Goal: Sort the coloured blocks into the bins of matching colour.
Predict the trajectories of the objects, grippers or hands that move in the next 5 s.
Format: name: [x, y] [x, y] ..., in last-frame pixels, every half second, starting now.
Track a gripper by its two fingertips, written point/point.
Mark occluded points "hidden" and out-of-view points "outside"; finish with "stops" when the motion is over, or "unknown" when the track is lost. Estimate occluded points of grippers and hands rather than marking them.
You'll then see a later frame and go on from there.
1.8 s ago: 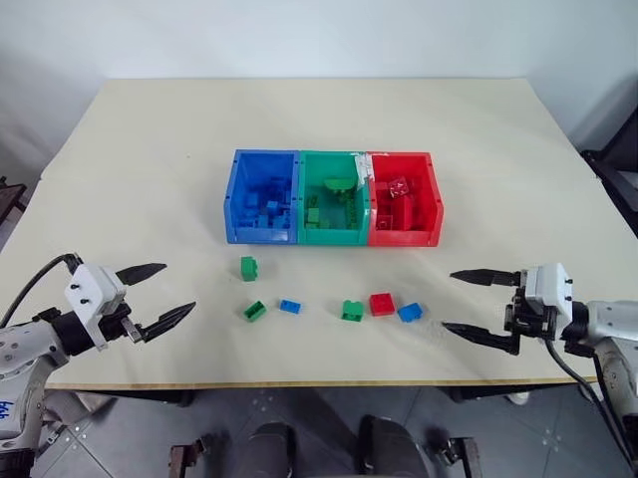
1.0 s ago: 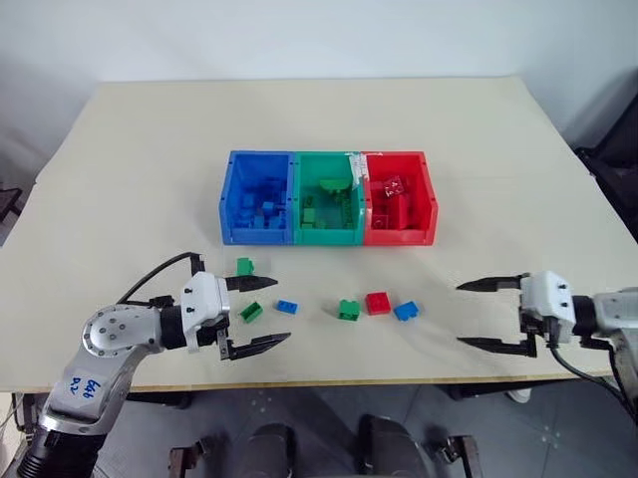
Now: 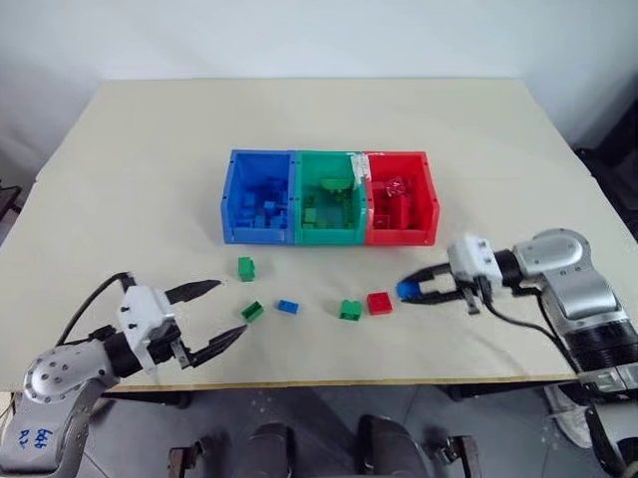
blue block: [408, 290] [259, 194] [254, 210] [252, 217] stops
red square block: [379, 304] [374, 303] [372, 303] [372, 303] [377, 303] [382, 302] [391, 228] [396, 192] [392, 202] stops
left gripper: [221, 282]/[248, 325] [177, 287]/[213, 317] [203, 271]/[236, 305] [247, 257]/[271, 296] [247, 266]/[266, 310] [245, 276]/[263, 323] [232, 270]/[256, 314] [218, 263]/[246, 303] [258, 264]/[277, 309] [243, 281]/[260, 327] [234, 285]/[254, 329]
right gripper: [399, 283]/[402, 301] [262, 183]/[253, 202] [315, 190]/[304, 221] [408, 257]/[403, 296] [384, 278]/[384, 315] [377, 288]/[378, 317] [387, 215]/[379, 236] [414, 188]/[397, 220] [465, 265]/[453, 311] [380, 284]/[379, 331] [342, 280]/[343, 304]

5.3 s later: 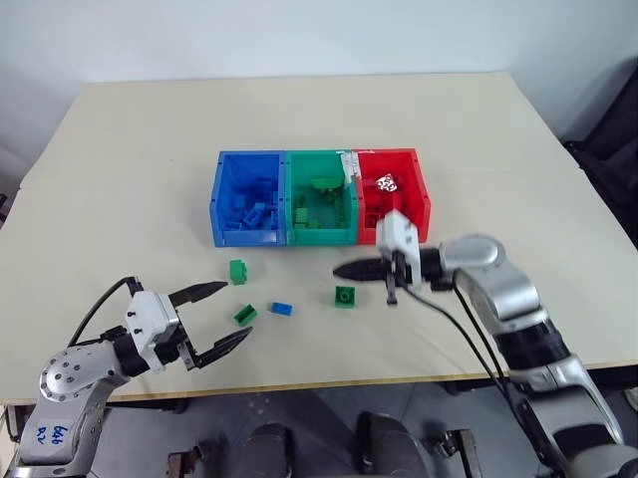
green square block: [345, 297] [350, 297] [342, 292] [336, 288] [327, 261] [318, 226] [311, 199] [314, 199] [325, 199] stops
small blue brick: [281, 309] [286, 310] [283, 310] [283, 310] [282, 310] [280, 310] [279, 311] [282, 310] [290, 306] [297, 299] [294, 252]
left gripper: [229, 283]/[253, 327] [221, 280]/[248, 324] [237, 283]/[262, 327] [248, 284]/[271, 330] [230, 282]/[256, 325] [208, 280]/[237, 320] [193, 277]/[222, 316] [212, 275]/[228, 319] [289, 279]/[289, 323] [298, 288]/[299, 308] [285, 248]/[295, 263]
right gripper: [333, 270]/[334, 274] [340, 274]/[346, 296] [340, 283]/[339, 310] [336, 280]/[332, 301] [347, 266]/[342, 296] [363, 250]/[355, 290] [384, 243]/[376, 293] [426, 275]/[423, 327] [416, 290]/[415, 343] [426, 290]/[420, 342] [429, 270]/[415, 320]

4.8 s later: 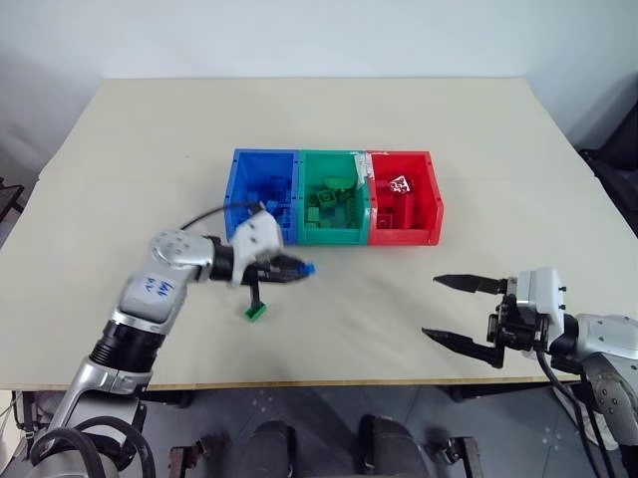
red square block: [399, 202] [392, 201] [384, 200] [395, 202] stops
green square block: [327, 199] [319, 199] [311, 198] [322, 199] stops
small blue brick: [306, 269] [276, 227] [248, 195] [260, 193] [255, 195] [260, 194] [265, 192] hidden [257, 195] stops
small green brick: [255, 312] [250, 313] [244, 316] [253, 312] [249, 313] [253, 310] [297, 232] [334, 197] [334, 213] [336, 219] [335, 219]
tall green block: hidden hidden [235, 273] [246, 269] stops
left gripper: [306, 264]/[309, 274] [255, 224]/[274, 246] [178, 228]/[206, 262] [177, 260]/[203, 299] [240, 284]/[269, 314] [253, 301]/[266, 315] [301, 222]/[313, 234] [318, 185]/[336, 204] [196, 231]/[229, 258] [155, 266]/[188, 298] [236, 246]/[255, 280]
right gripper: [433, 279]/[421, 330] [423, 256]/[407, 306] [408, 239]/[394, 291] [392, 258]/[389, 312] [393, 263]/[391, 317] [396, 274]/[393, 329] [441, 242]/[413, 285] [458, 242]/[420, 278] [408, 253]/[394, 301] [379, 268]/[381, 321] [389, 275]/[388, 328]

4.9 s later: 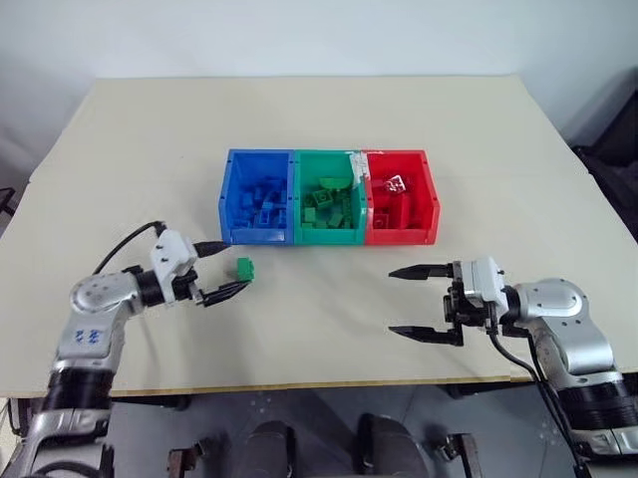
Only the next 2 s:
tall green block: [245, 269] [247, 268] [290, 223] [333, 177] [323, 204]
left gripper: [231, 244]/[252, 280] [254, 255]/[264, 281] [292, 210]/[309, 234] [330, 164]/[354, 187] [252, 201]/[275, 235]
right gripper: [388, 275]/[388, 328] [394, 277]/[388, 331] [437, 256]/[411, 299] [480, 235]/[435, 268] [438, 242]/[408, 283]

